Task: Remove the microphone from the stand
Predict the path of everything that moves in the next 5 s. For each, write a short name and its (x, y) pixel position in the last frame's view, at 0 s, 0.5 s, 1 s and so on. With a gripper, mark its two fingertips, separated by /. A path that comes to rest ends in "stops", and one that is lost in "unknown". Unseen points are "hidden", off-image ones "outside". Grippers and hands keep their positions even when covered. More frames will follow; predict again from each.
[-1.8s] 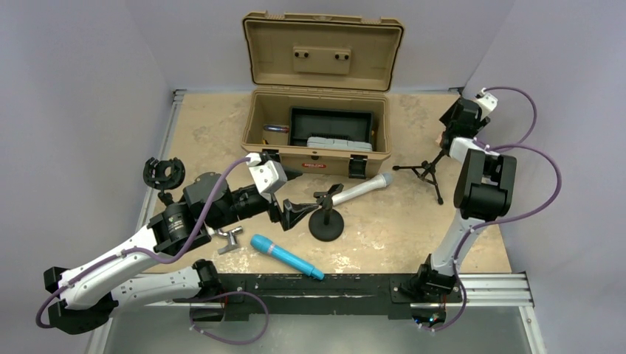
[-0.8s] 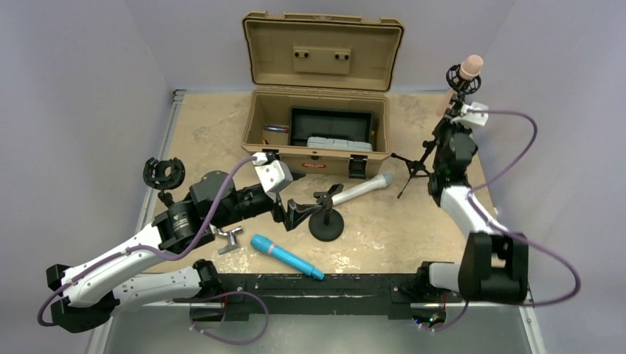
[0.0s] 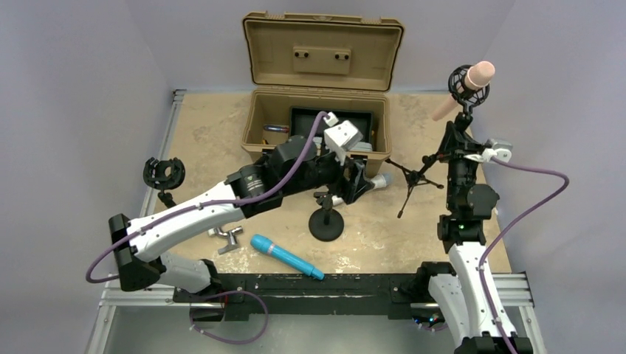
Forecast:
pink microphone: (462, 93) (461, 89) (456, 90) (451, 92) (451, 93) (452, 102) (446, 104) (442, 105) stops
black tripod microphone stand with shock mount: (440, 144) (437, 144) (434, 146) (431, 148) (431, 149) (431, 154) (429, 155) (427, 159) stops
robot's left gripper: (355, 165)/(373, 185) (401, 157)/(417, 172) (408, 160)/(422, 174) (413, 161)/(424, 170) (416, 169)/(420, 172) (415, 177)/(419, 176) (416, 182)/(422, 174) (390, 163)/(404, 166) (404, 170)/(415, 180) (412, 177)/(420, 183) (413, 183)/(417, 185)
robot's right gripper: (451, 121)/(454, 121) (442, 118)/(445, 118) (438, 122)/(441, 122) (436, 123)/(439, 123) (437, 124)/(440, 123) (433, 135)/(436, 134) stops

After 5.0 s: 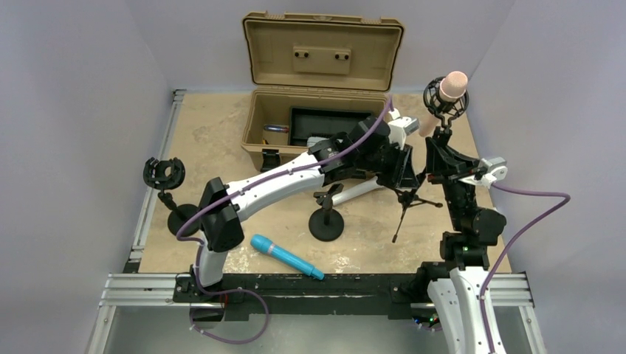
pink microphone: (440, 106) (455, 106) (449, 107) (466, 109) (471, 115) (473, 120) (470, 125) (475, 148) (477, 162) (459, 150) (445, 140)
black tripod microphone stand with shock mount: (425, 160) (434, 155) (431, 158) (438, 160) (443, 162) (445, 163) (439, 166) (435, 173) (431, 177) (424, 172) (417, 167)
robot's left gripper: (413, 183)/(417, 185) (423, 183)/(426, 179) (414, 186)/(423, 170) (389, 191)/(403, 183) (329, 155)/(344, 169) (293, 163)/(312, 178) (287, 157)/(307, 173) stops
robot's right gripper: (430, 136)/(432, 135) (436, 138)/(440, 137) (434, 139)/(437, 138) (445, 135)/(448, 135) (454, 136)/(457, 137) (450, 135)/(453, 136) (443, 138)/(450, 139) (438, 138)/(448, 140) (431, 139)/(440, 140) (405, 138)/(422, 140) (394, 142)/(410, 146)

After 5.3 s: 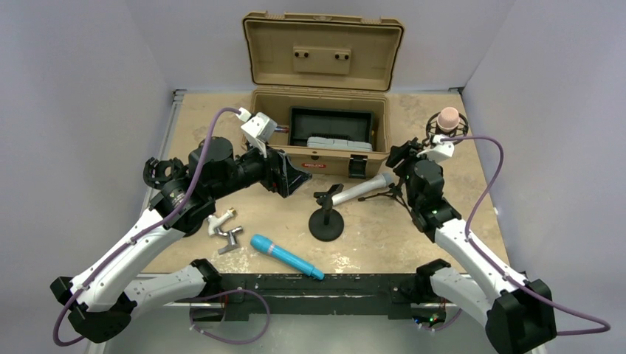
robot's right gripper: (393, 147)/(409, 153) (397, 152)/(416, 161) (401, 151)/(420, 163) (429, 133)/(455, 153) (441, 104)/(474, 118) (439, 104)/(469, 113) (436, 108)/(460, 114) (430, 108)/(460, 116) (423, 114)/(459, 125) (424, 134)/(453, 147) (425, 137)/(454, 149)

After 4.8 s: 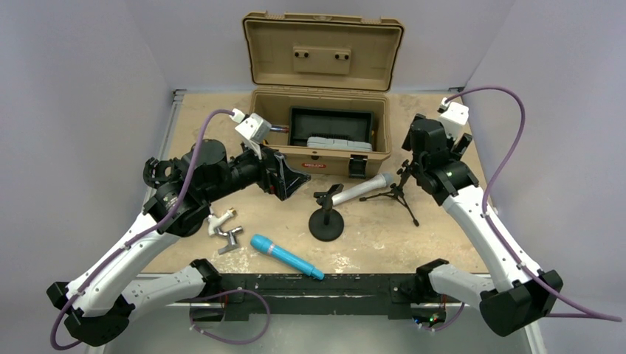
pink microphone: hidden hidden hidden hidden (449, 110) (371, 138) (292, 167) hidden hidden hidden hidden
robot's left gripper: (286, 156)/(310, 175) (287, 157)/(310, 175) (288, 157)/(311, 176) (288, 157)/(311, 176) (288, 157)/(311, 176) (268, 151)/(295, 167) (198, 144)/(233, 145) (181, 146)/(217, 142) (176, 146)/(212, 140) (169, 146)/(206, 140) (171, 146)/(207, 141)
robot's right gripper: (420, 136)/(450, 149) (426, 138)/(451, 148) (428, 136)/(444, 142) (427, 116)/(445, 121) (448, 92)/(468, 98) (380, 96)/(394, 89) (290, 160)/(298, 150) (272, 176)/(285, 167) (263, 185)/(275, 175) (257, 191)/(266, 180) (244, 192)/(260, 176)

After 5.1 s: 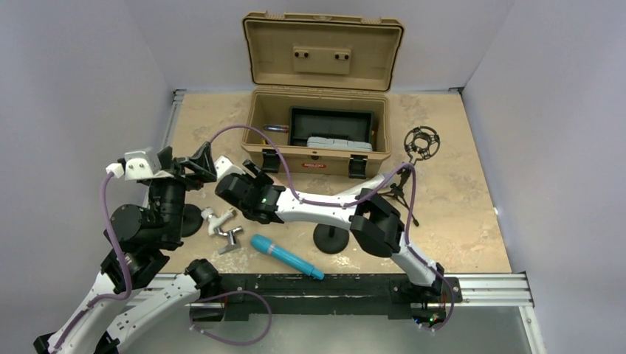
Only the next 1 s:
robot's left gripper: (172, 145)/(208, 141) (194, 147)/(227, 155) (111, 176)/(140, 183)
robot's right gripper: (244, 190)/(260, 173) (257, 174)/(278, 154) (391, 117)/(418, 113)

